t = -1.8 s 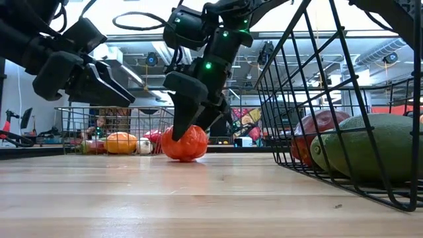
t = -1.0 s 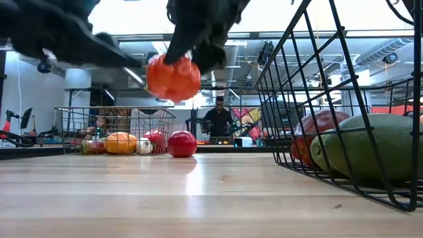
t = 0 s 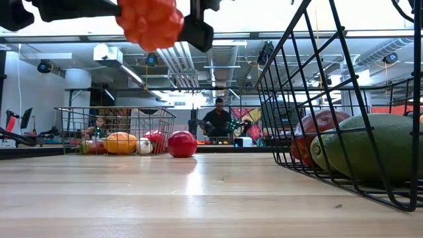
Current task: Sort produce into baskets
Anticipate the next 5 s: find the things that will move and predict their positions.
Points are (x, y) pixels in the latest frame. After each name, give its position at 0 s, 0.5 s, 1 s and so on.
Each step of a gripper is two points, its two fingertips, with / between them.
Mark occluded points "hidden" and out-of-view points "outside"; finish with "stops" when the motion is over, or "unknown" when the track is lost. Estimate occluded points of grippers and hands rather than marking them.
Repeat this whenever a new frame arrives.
orange toy pumpkin: (149, 20) (144, 15) (141, 14) (136, 23) hidden hidden (149, 0) hidden (155, 0) (158, 0) (170, 0)
robot's left gripper: outside/(120, 11) outside/(122, 6) outside/(124, 5) (138, 6)/(121, 12) outside outside outside outside outside outside outside
robot's right gripper: outside/(159, 39) outside/(149, 27) outside/(150, 28) outside/(161, 33) outside outside outside outside outside outside outside

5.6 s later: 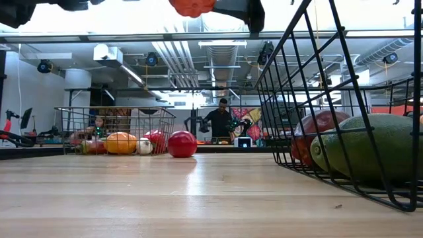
orange toy pumpkin: (192, 0) (187, 0) (182, 1) (177, 1) (159, 15) (135, 67) (120, 104) (119, 118) (122, 124) (127, 132) (131, 135)
robot's left gripper: outside outside outside outside (162, 0)/(166, 12) (144, 76)/(146, 81) (124, 104)/(127, 109) (123, 116)/(125, 123) (129, 114)/(133, 122) (131, 113)/(134, 121) (152, 84)/(153, 79)
robot's right gripper: outside/(203, 6) outside/(186, 10) outside/(185, 12) outside/(186, 16) outside/(191, 6) outside/(192, 14) outside/(194, 21) outside/(195, 25) outside/(195, 26) outside/(196, 28) (190, 14)/(207, 46)

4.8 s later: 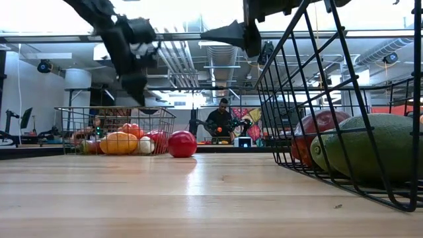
red pomegranate: (182, 144) (182, 144) (182, 144) (182, 144) (182, 144) (181, 144) (180, 144) (180, 133) (185, 60) hidden hidden
robot's left gripper: (140, 102)/(143, 108) (145, 45)/(140, 29) (123, 7)/outside (123, 8)/outside (123, 10)/outside (124, 10)/(122, 0) (124, 11)/(122, 1) (124, 11)/(122, 1) (125, 9)/outside (125, 10)/(123, 1) outside
robot's right gripper: outside/(199, 34) (199, 33)/(221, 49) (178, 68)/(200, 80) (175, 102)/(198, 107) (172, 123)/(196, 124) (169, 138)/(193, 137) (167, 148)/(191, 145) (169, 146)/(189, 144) (163, 73)/(180, 83) outside outside

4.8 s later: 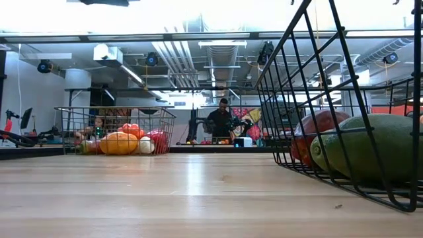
robot's left gripper: (128, 5)/outside outside outside outside outside outside outside outside outside outside outside

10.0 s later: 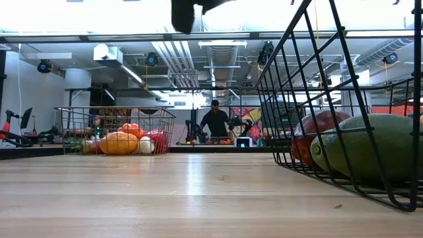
red pomegranate: hidden (389, 116) (421, 141) stops
robot's left gripper: outside outside/(253, 5) outside/(247, 13) outside outside outside outside outside (111, 45)/(107, 41) (113, 63)/(112, 61) (114, 68)/(113, 67)
robot's right gripper: outside outside outside outside outside outside outside outside outside/(337, 9) (346, 3)/(335, 22) (339, 17)/(331, 32)

